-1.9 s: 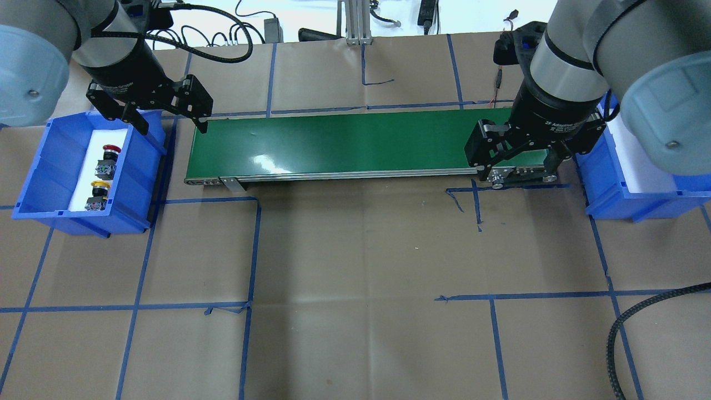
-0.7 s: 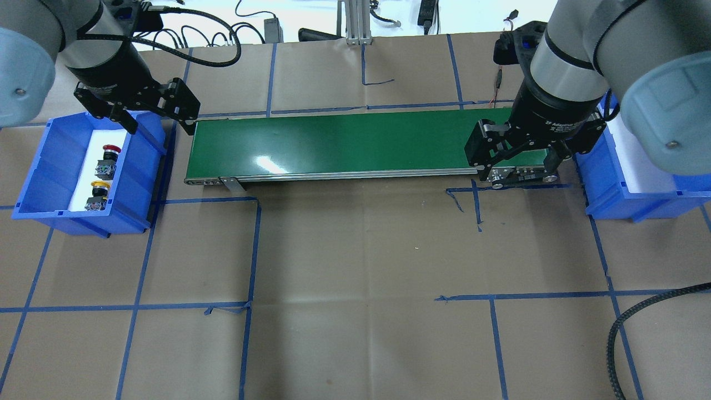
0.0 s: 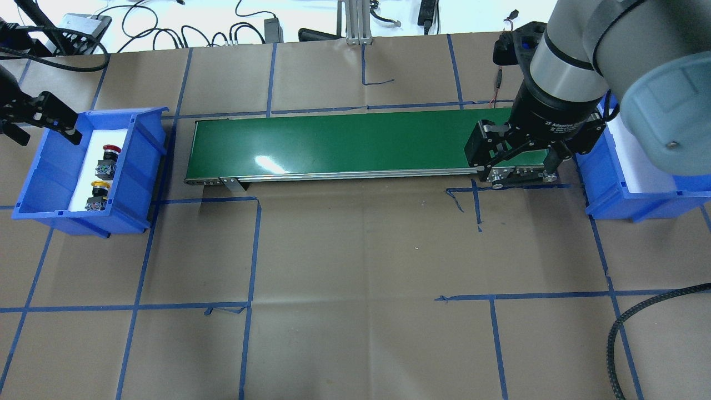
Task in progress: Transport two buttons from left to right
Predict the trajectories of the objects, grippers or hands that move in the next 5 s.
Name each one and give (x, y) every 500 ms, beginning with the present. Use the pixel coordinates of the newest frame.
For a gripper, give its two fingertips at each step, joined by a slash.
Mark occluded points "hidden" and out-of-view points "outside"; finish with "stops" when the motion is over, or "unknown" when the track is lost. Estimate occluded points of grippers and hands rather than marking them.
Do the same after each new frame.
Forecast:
yellow-capped push button: (98, 196) (98, 196) (98, 196) (98, 196) (98, 196) (98, 196) (95, 194) (74, 175) (44, 144) (104, 123) (175, 114)
robot's left gripper: (32, 141)/(80, 140) (18, 155)/(63, 154) (43, 168)/(85, 167) (62, 190)/(101, 188) (75, 202)/(113, 200) (80, 203)/(116, 201) (90, 201)/(109, 200) (68, 178)/(85, 177) (31, 146)/(50, 145) (92, 120)/(110, 120) (174, 116)/(192, 117)

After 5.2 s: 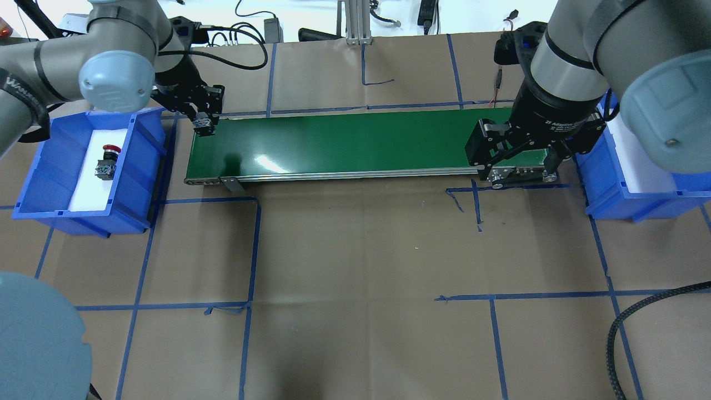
yellow-capped push button: (203, 117) (239, 129) (244, 133) (257, 137) (266, 133) (274, 133) (284, 133) (294, 131) (301, 131) (312, 130) (321, 130)
robot's left gripper: (200, 122)/(218, 122) (235, 132)/(252, 133) (238, 134)/(256, 135) (221, 124)/(259, 127) (190, 114)/(233, 115) (161, 107)/(208, 108) (103, 95)/(150, 95) (50, 113)/(94, 116) (38, 127)/(79, 130) (48, 142)/(88, 144) (66, 150)/(104, 153)

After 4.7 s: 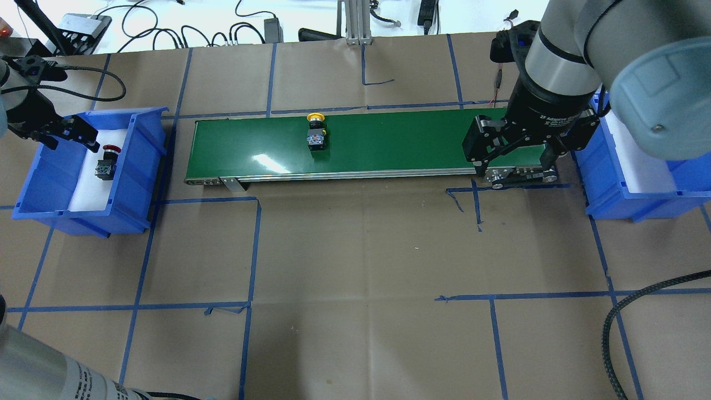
yellow-capped push button: (315, 130) (324, 130) (334, 130) (343, 130) (351, 129) (360, 129) (366, 128) (378, 128) (386, 127) (394, 127) (401, 127)
red-capped push button: (108, 162) (108, 162) (108, 162) (108, 162) (105, 159) (91, 147) (71, 134) (75, 123) (105, 113) (151, 112) (198, 114)
robot's left gripper: (55, 145)/(94, 148) (72, 153)/(109, 156) (87, 162)/(123, 164) (97, 162)/(126, 164) (102, 157)/(117, 158) (85, 143)/(101, 145) (57, 125)/(74, 125) (59, 120)/(76, 120) (97, 110)/(114, 109) (154, 105)/(172, 102) (211, 114)/(229, 110)

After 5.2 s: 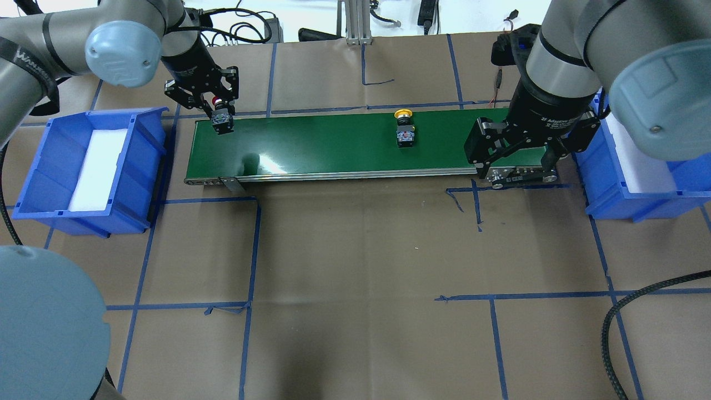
yellow-capped push button: (404, 127) (417, 126) (427, 126) (436, 126) (447, 125) (457, 125) (467, 124) (494, 117) (563, 92) (623, 82) (658, 117)
red-capped push button: (221, 114) (239, 132) (250, 140) (259, 139) (270, 139) (280, 139) (289, 138) (299, 138) (308, 137) (317, 137) (328, 137)
robot's left gripper: (223, 124)/(240, 121) (233, 137)/(250, 134) (223, 133)/(258, 127) (209, 122)/(251, 115) (182, 120)/(231, 115) (163, 127)/(217, 125) (160, 130)/(214, 128) (156, 130)/(210, 129) (158, 135)/(212, 134) stops
robot's right gripper: (483, 172)/(542, 166) (475, 152)/(531, 146) (462, 121)/(513, 115) (457, 116)/(501, 114) (437, 118)/(478, 121) (447, 117)/(487, 119) (448, 124)/(486, 125) (470, 128)/(489, 127) (533, 90)/(553, 88) (645, 83)/(668, 83) (657, 116)/(678, 117)

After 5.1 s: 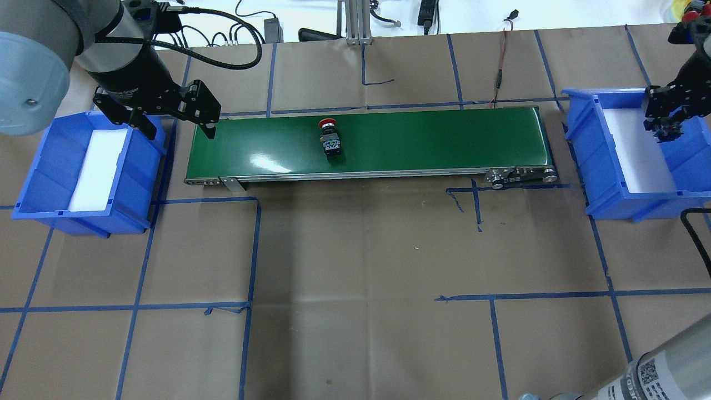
yellow-capped push button: (665, 123) (656, 139) (650, 176) (643, 180) stops
red-capped push button: (330, 137) (334, 137) (348, 136) (360, 135) (367, 135) (379, 134) (389, 134) (400, 133) (412, 133) (422, 132) (431, 132)
robot's right gripper: (652, 123)/(673, 123) (636, 158)/(654, 157) (637, 182)/(655, 182) (635, 188)/(653, 188) (629, 179)/(666, 178) (642, 142)/(688, 140) (598, 98)/(651, 99) (500, 88)/(551, 89) (481, 98)/(531, 99) (475, 108)/(523, 109) (469, 111)/(514, 112)

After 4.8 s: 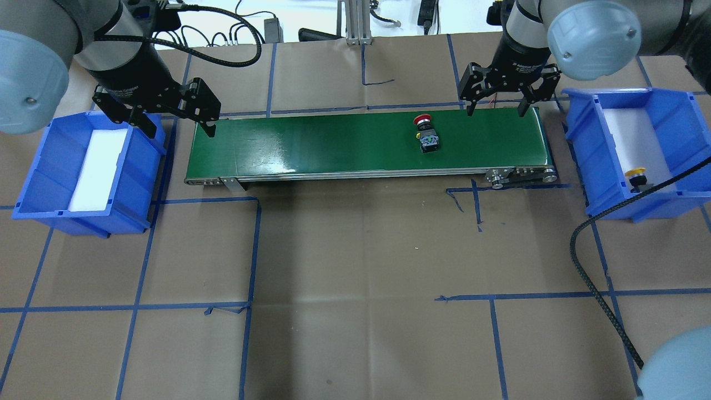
red-capped push button: (427, 132) (438, 132) (449, 131) (464, 128) (483, 121) (502, 114) (532, 111) (575, 113) (618, 115) (636, 120) (632, 128)
robot's right gripper: (471, 112)/(518, 113) (465, 112)/(508, 114) (452, 109)/(492, 112) (448, 117)/(487, 120) (451, 134)/(489, 135) (482, 130)/(500, 128) (547, 96)/(568, 96) (632, 79)/(655, 78) (634, 109)/(654, 107) (624, 127)/(642, 123) (621, 138)/(638, 135)

